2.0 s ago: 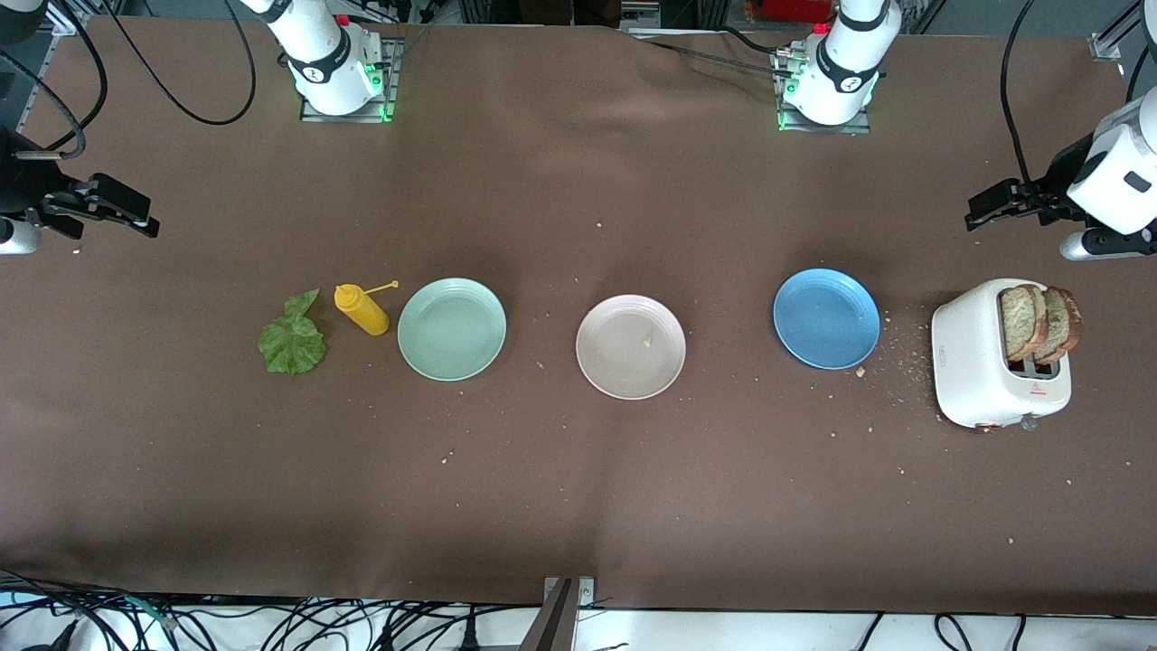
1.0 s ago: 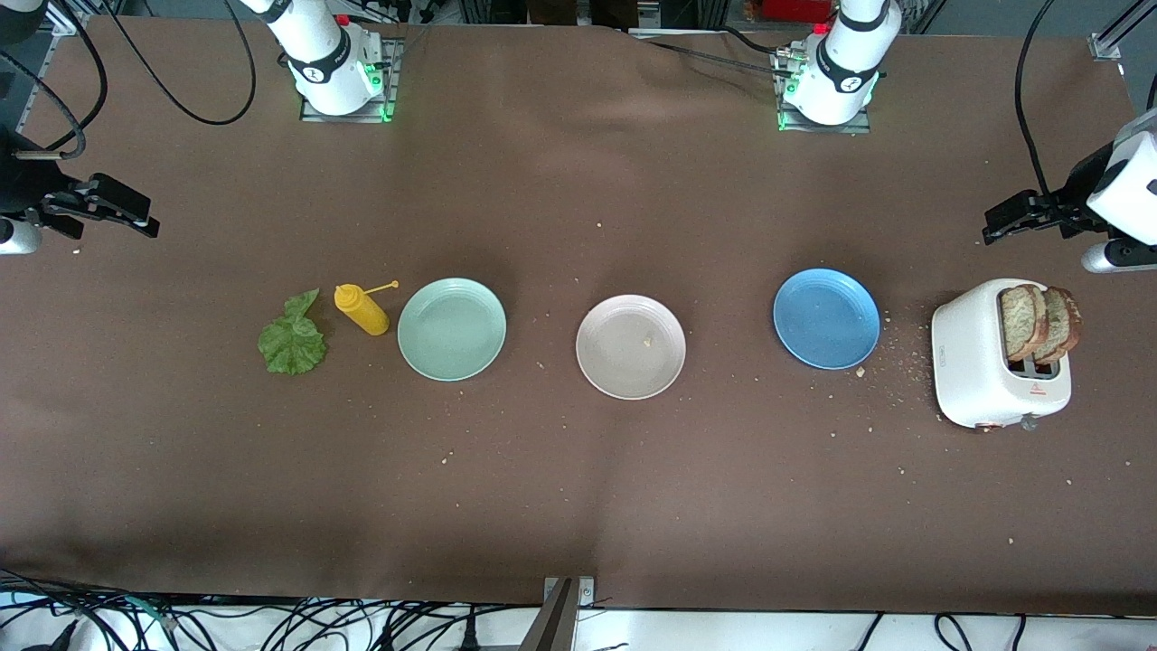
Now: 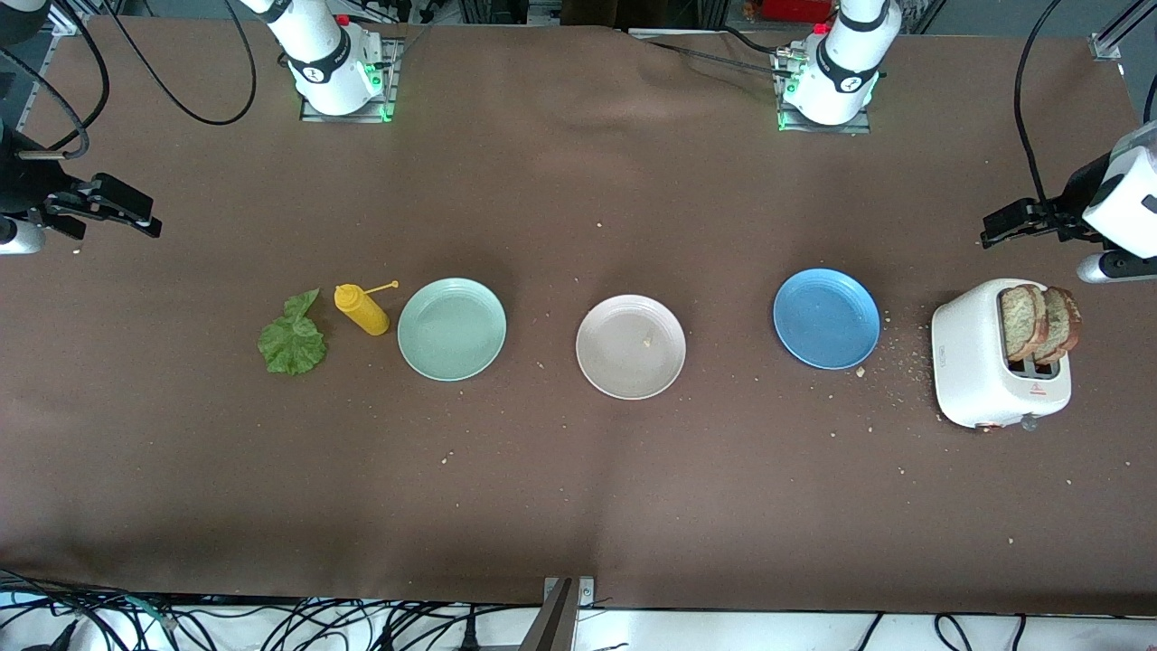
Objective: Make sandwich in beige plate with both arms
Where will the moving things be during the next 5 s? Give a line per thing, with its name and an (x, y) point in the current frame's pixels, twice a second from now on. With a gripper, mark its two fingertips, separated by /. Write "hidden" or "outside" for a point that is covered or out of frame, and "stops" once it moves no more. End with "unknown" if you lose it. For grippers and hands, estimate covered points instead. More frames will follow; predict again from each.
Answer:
robot's left gripper: (985, 240)/(1055, 234) (979, 240)/(1049, 234) (976, 242)/(1045, 237) (975, 243)/(1044, 237) (975, 243)/(1044, 237) (983, 243)/(1052, 237) (994, 265)/(1053, 252) (999, 280)/(1056, 272) (997, 307)/(1054, 301) (1001, 318)/(1040, 316) (1033, 323)/(1040, 323)
robot's right gripper: (85, 233)/(155, 231) (89, 233)/(159, 231) (89, 233)/(159, 231) (89, 233)/(159, 231) (89, 233)/(159, 231) (89, 233)/(159, 231) (89, 233)/(159, 231) (88, 232)/(159, 230) (123, 233)/(189, 229) (170, 266)/(221, 238) (222, 314)/(244, 268)

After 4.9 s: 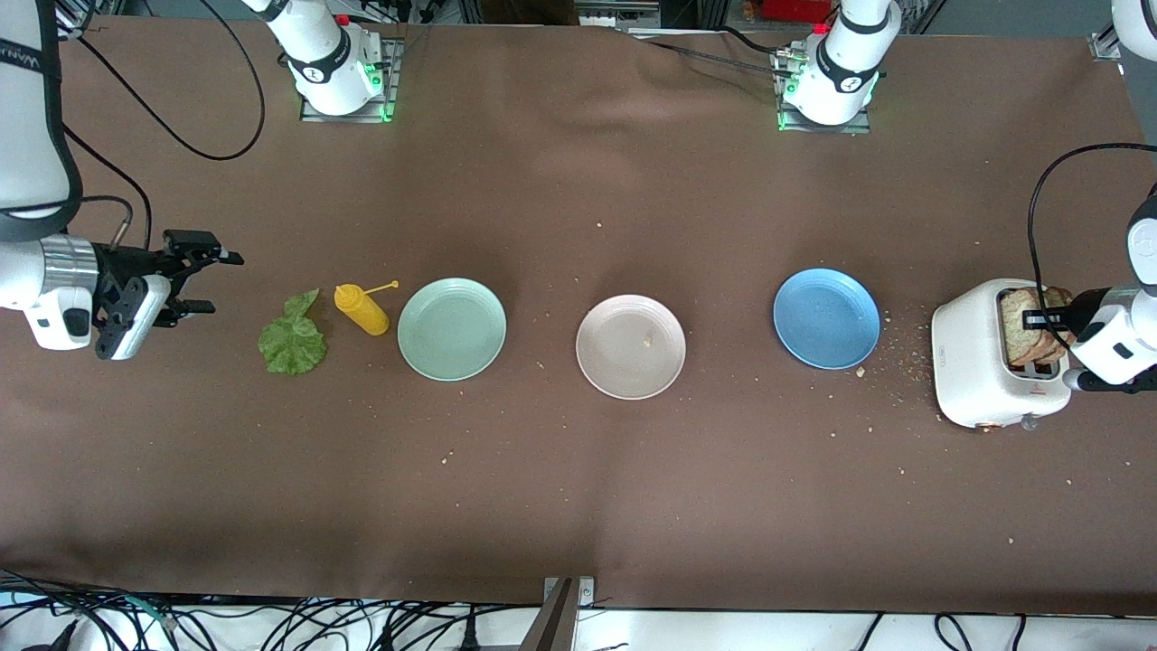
bread slice: (1023, 327) (1055, 316) (928, 311) (749, 298) (651, 321) (620, 329) (633, 338) stops
yellow mustard bottle: (362, 309) (362, 309) (362, 309) (366, 308) (369, 304) (358, 315) (313, 324) (334, 326) (417, 330) (460, 301) (511, 303)
robot's left gripper: (1025, 321)/(1033, 321) (1077, 303)/(1083, 303) (939, 301)/(943, 302) (760, 293)/(763, 294) (663, 315)/(666, 317) (632, 324)/(636, 325) (654, 343)/(679, 346) (777, 383)/(813, 383) (905, 373)/(954, 373) (995, 332)/(1064, 334) (997, 324)/(1067, 322)
robot's right gripper: (212, 305)/(239, 261) (266, 338)/(272, 288) (320, 347)/(316, 298) (365, 341)/(354, 294) (376, 325)/(364, 285) (366, 315)/(363, 306) (321, 322)/(320, 317) (343, 322)/(343, 319) (408, 321)/(409, 318) (472, 309)/(473, 306) (520, 308)/(521, 306)

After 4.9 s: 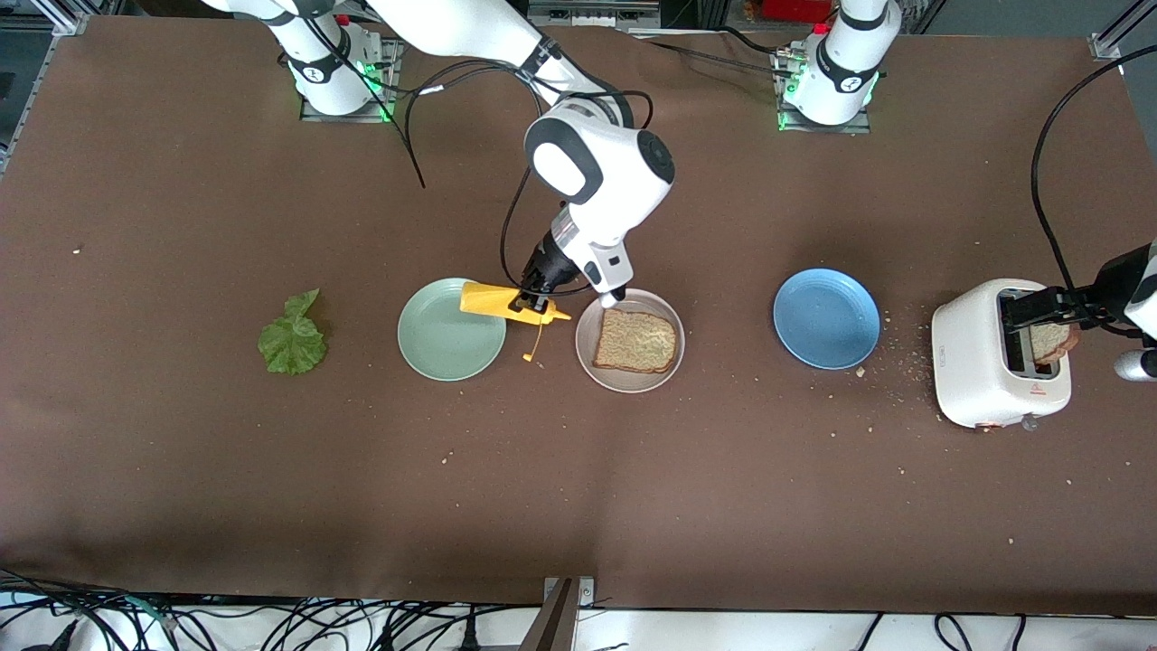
yellow mustard bottle: (506, 304) (525, 302) (507, 304) (478, 315) (443, 349) (387, 338) (355, 321) stops
robot's right gripper: (512, 310)/(512, 307) (530, 307)/(530, 305) (528, 305)/(528, 303) (491, 317)/(492, 314) (443, 348)/(444, 345) (401, 335)/(400, 332) (361, 316)/(360, 313) (363, 315)/(362, 312) (362, 328)/(352, 303) (300, 335)/(287, 288) (249, 354)/(258, 310)

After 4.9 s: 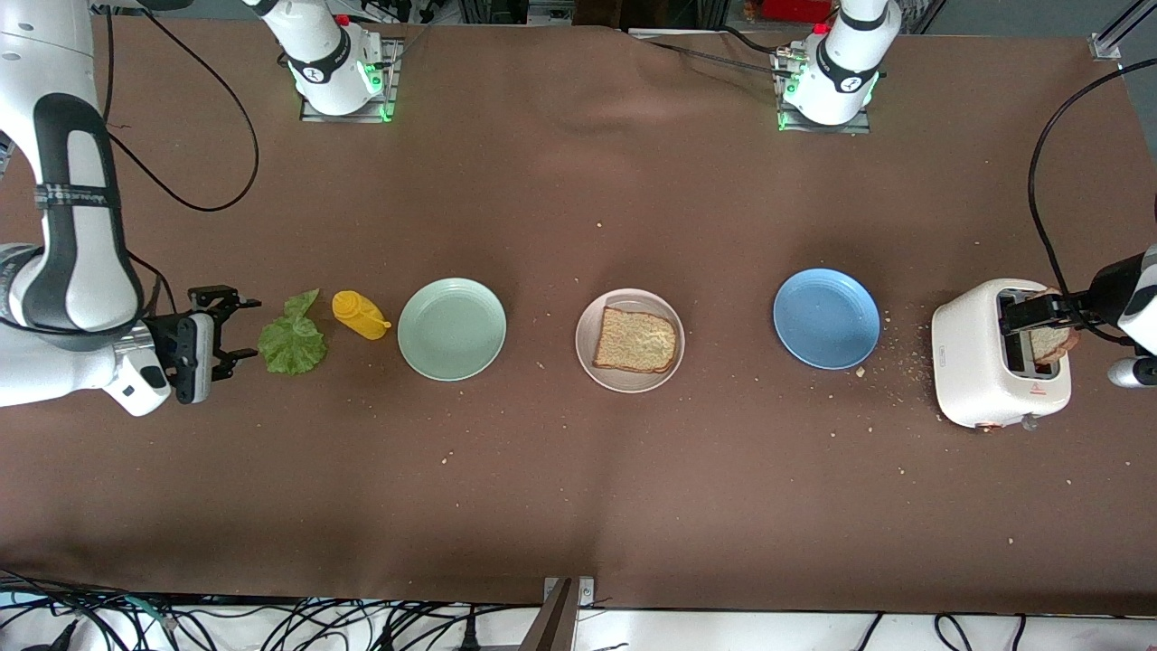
green lettuce leaf: (293, 336) (293, 336) (295, 333) (299, 328) (302, 322) (281, 313) (270, 291) (350, 272) (473, 293) (576, 321) (623, 342)
robot's right gripper: (251, 350)/(256, 305) (249, 357)/(274, 323) (265, 348)/(298, 325) (280, 335)/(288, 330) (285, 332)/(286, 331) (254, 328)/(256, 327) (234, 299)/(236, 298) (317, 275)/(319, 274) (455, 300)/(457, 300) (571, 329)/(573, 329) (603, 341)/(604, 342)

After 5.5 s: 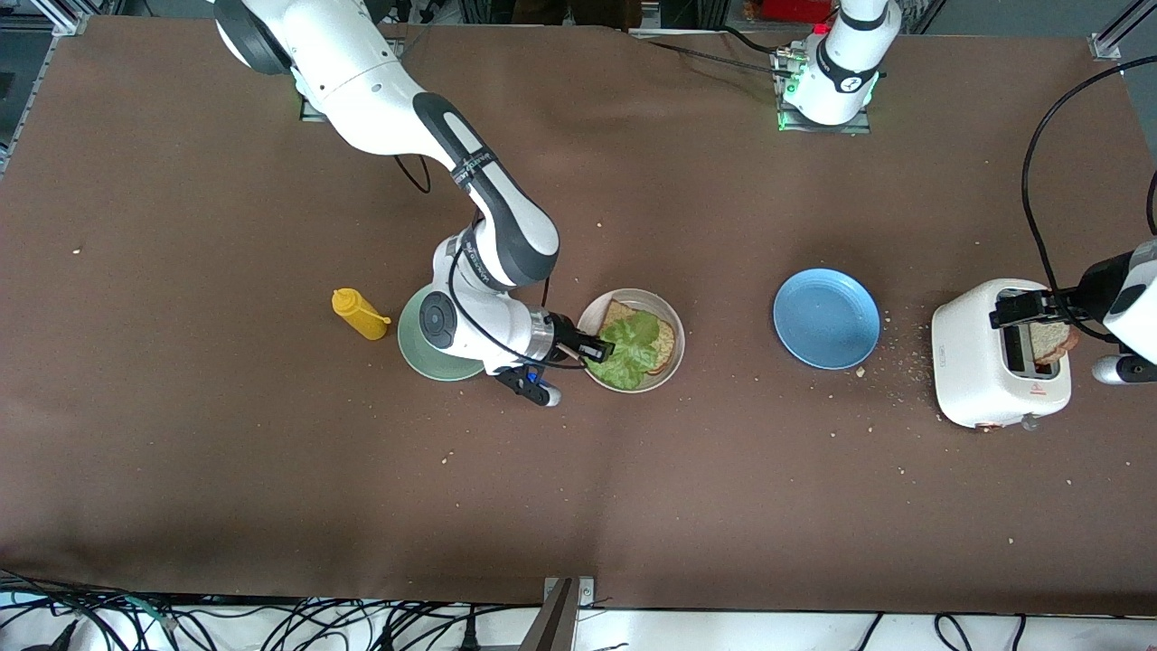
bread slice: (1054, 325) (1054, 325) (1054, 325) (1054, 325) (1054, 325) (1054, 326) (1060, 326) (1066, 327) (956, 323) (785, 323) (679, 314)
robot's left gripper: (993, 320)/(1060, 316) (993, 320)/(1060, 316) (994, 320)/(1061, 316) (1049, 321)/(1116, 311) (1063, 330)/(1124, 327) (1041, 319)/(1092, 316) (1040, 312)/(1054, 311) (1079, 305)/(1084, 305) (977, 298)/(980, 299) (784, 305)/(786, 306) (682, 294)/(685, 296)
robot's right gripper: (597, 344)/(609, 350) (541, 334)/(588, 341) (417, 339)/(474, 340) (266, 323)/(334, 330) (189, 293)/(259, 302) (192, 281)/(261, 288) (138, 285)/(213, 287) (104, 225)/(175, 232) (91, 218)/(159, 226) stops

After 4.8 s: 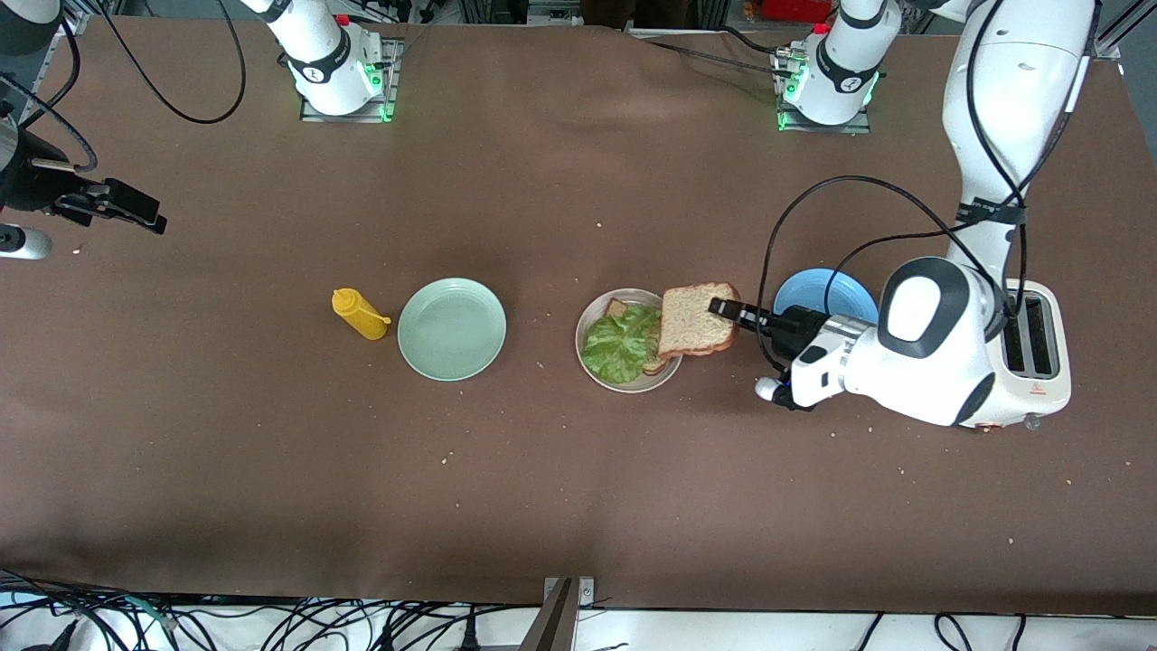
bread slice: (698, 320) (649, 306) (634, 317) (629, 328) (627, 334) (636, 338) stops
robot's left gripper: (709, 302)/(712, 303) (660, 292)/(663, 293) (643, 300)/(646, 300) (639, 310)/(642, 311) (641, 326)/(657, 327) (677, 356)/(709, 356) (785, 392)/(825, 387) (889, 381)/(941, 376) (946, 329)/(1004, 323) (947, 250)/(1011, 251) (954, 233)/(1021, 236)

